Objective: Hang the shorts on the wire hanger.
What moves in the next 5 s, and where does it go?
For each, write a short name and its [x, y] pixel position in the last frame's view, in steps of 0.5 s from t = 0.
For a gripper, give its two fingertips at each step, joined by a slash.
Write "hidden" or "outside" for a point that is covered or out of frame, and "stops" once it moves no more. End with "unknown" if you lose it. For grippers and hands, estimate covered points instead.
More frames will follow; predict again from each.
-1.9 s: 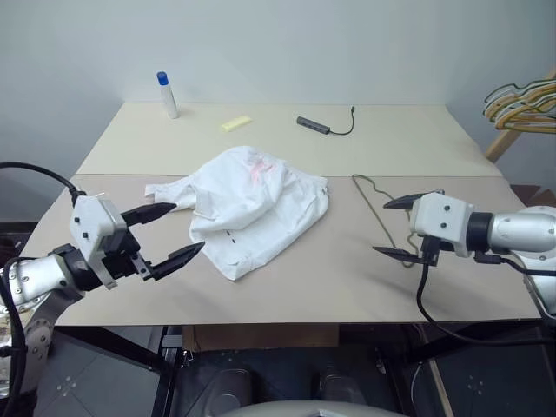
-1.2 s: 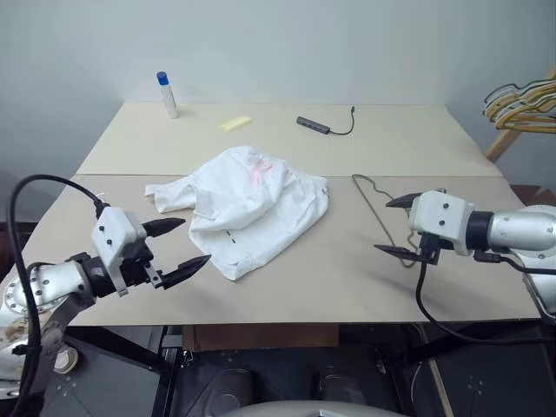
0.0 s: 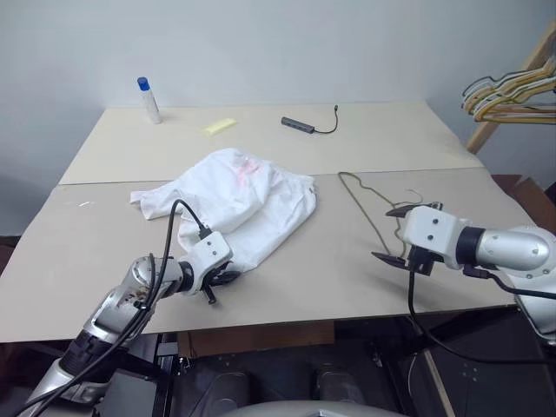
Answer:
white shorts: [233, 206] [225, 204] [214, 209] [211, 212] [220, 213] [241, 212] [236, 232] [232, 247] [228, 253] stops
green wire hanger: [382, 211] [378, 208] [374, 207] [378, 208] [379, 206] [376, 205] [378, 207] [378, 208] [375, 208] [369, 207] [366, 209]
left gripper: [238, 270]/[242, 274] [214, 263]/[216, 266] [191, 255]/[194, 257] [187, 262]/[189, 264] [185, 249]/[188, 252] [188, 233]/[189, 235] [162, 288]/[163, 291] [154, 300]/[153, 325] [205, 236]/[213, 282] [230, 225]/[241, 272] [235, 222]/[245, 268]
right gripper: [385, 215]/[371, 252] [343, 196]/[332, 231] [303, 194]/[302, 221] [292, 201]/[294, 215] [307, 202]/[308, 206] [335, 221]/[336, 224] [322, 256]/[324, 259] [320, 263]/[325, 289] [360, 201]/[347, 222] [373, 208]/[350, 222] [368, 219]/[360, 224]

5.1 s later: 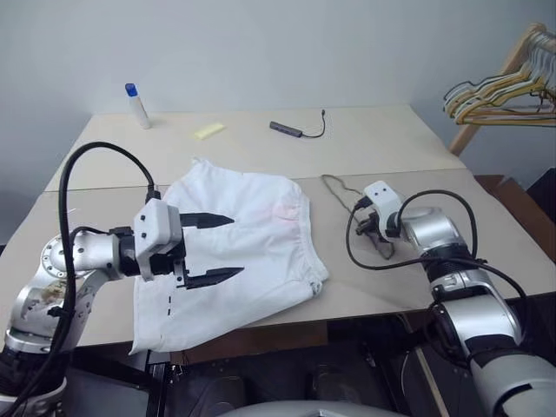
green wire hanger: [366, 209] [350, 144] [292, 135] [273, 145] [271, 149] [255, 143] [247, 122] [245, 116] [245, 118] [248, 120] [257, 124]
left gripper: [235, 221]/[245, 268] [239, 171]/[245, 179] [255, 144]/[260, 146] [247, 138]/[251, 140] [240, 146]/[244, 148] [221, 137]/[224, 140] [196, 118]/[199, 121] [188, 112]/[192, 116] [190, 114]/[193, 116] [192, 114]/[196, 116] [202, 117]/[206, 120]
right gripper: [367, 221]/[362, 224] [352, 175]/[348, 179] [306, 177]/[304, 181] [294, 188]/[292, 192] [299, 191]/[296, 202] [313, 198]/[304, 231] [305, 222]/[305, 241] [299, 230]/[301, 241] [294, 229]/[295, 234] [292, 230]/[292, 235] [292, 236]/[292, 241]

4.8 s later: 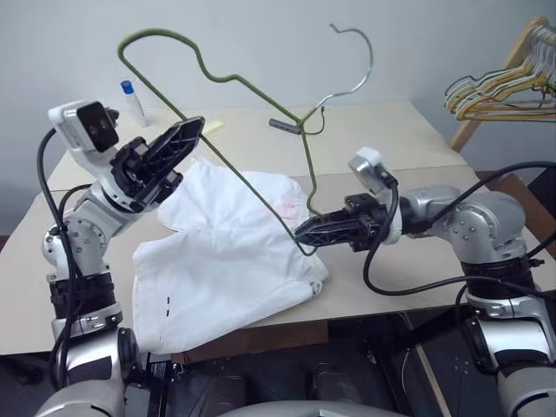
white shorts: [226, 255] [226, 255] [228, 253] [230, 252] [231, 252] [229, 253] [226, 255] [222, 256] [222, 255] [228, 244] [224, 240]
green wire hanger: [255, 124] [260, 124] [284, 137] [308, 149] [341, 184] [350, 204] [359, 225] [342, 225] [325, 216] [307, 188] [281, 172]
left gripper: [201, 117]/[205, 120] [205, 116]/[208, 120] [206, 159]/[216, 171] [207, 202]/[223, 223] [212, 227]/[227, 258] [218, 232]/[232, 266] [225, 238]/[236, 273] [226, 242]/[238, 278] [225, 245]/[238, 280] [210, 215]/[227, 251] [156, 158]/[180, 199]
right gripper: [295, 232]/[295, 239] [288, 242]/[288, 245] [305, 238]/[305, 242] [322, 235]/[322, 238] [354, 252]/[353, 256] [363, 264]/[363, 267] [373, 276]/[372, 279] [362, 275]/[362, 278] [348, 261]/[348, 265] [333, 239]/[333, 242] [318, 224]/[319, 228]

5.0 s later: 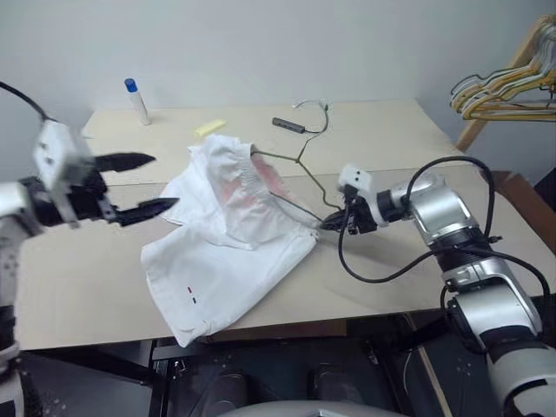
white shorts: [224, 240] [210, 256] [207, 260] [206, 262] [204, 262] [200, 260] [194, 260] [198, 258] [231, 248] [237, 244] [243, 235]
green wire hanger: [281, 172] [251, 199] [247, 201] [244, 200] [233, 187] [223, 172] [218, 161] [214, 165] [208, 169] [211, 171] [220, 169]
left gripper: [156, 158]/[180, 199] [181, 161]/[189, 205] [195, 178]/[197, 213] [203, 205]/[207, 208] [192, 195]/[196, 199] [183, 184]/[187, 188] [177, 176]/[181, 180] [170, 183]/[174, 187] [163, 191]/[168, 195] [167, 192]/[171, 195] [176, 186]/[179, 190]
right gripper: [318, 224]/[319, 228] [299, 231]/[300, 235] [298, 230]/[298, 233] [295, 228]/[296, 231] [325, 186]/[314, 202] [321, 185]/[304, 205] [285, 222]/[275, 232] [288, 216]/[287, 219] [314, 189]/[314, 191] [319, 177]/[319, 179] [309, 155]/[309, 157]

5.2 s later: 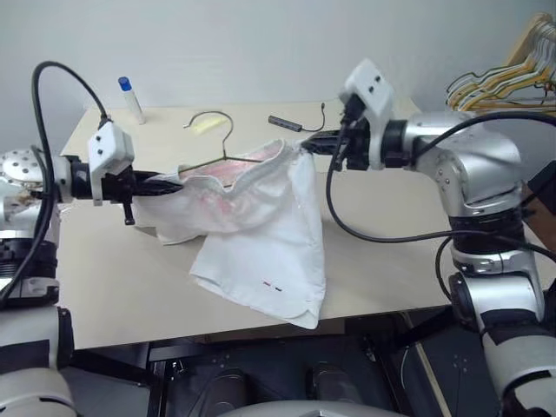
white shorts: [246, 230] [248, 237] [251, 242] [252, 243] [256, 245] [287, 238] [339, 227] [426, 192] [484, 182] [495, 189] [493, 196]
green wire hanger: [226, 167] [229, 167] [242, 173] [244, 177] [248, 174] [301, 169] [387, 161] [495, 140] hidden hidden hidden
left gripper: [181, 182]/[184, 187] [183, 180]/[187, 183] [192, 183]/[195, 187] [195, 185]/[199, 190] [196, 171]/[205, 187] [208, 154]/[218, 181] [223, 140]/[235, 179] [235, 143]/[248, 183] [238, 148]/[253, 188] [232, 139]/[247, 178] [222, 126]/[238, 164]
right gripper: [301, 143]/[301, 146] [294, 158]/[293, 162] [306, 164]/[298, 180] [301, 176]/[296, 193] [298, 181]/[290, 193] [337, 186]/[332, 193] [406, 184]/[404, 189] [470, 148]/[467, 151] outside outside outside

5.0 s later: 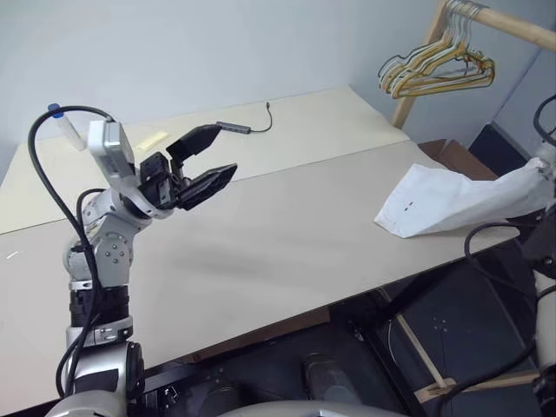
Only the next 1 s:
white shorts: [493, 196] [493, 196] [504, 215]
left gripper: [222, 126]/[238, 164] [213, 129]/[233, 162] [190, 172]/[216, 201]

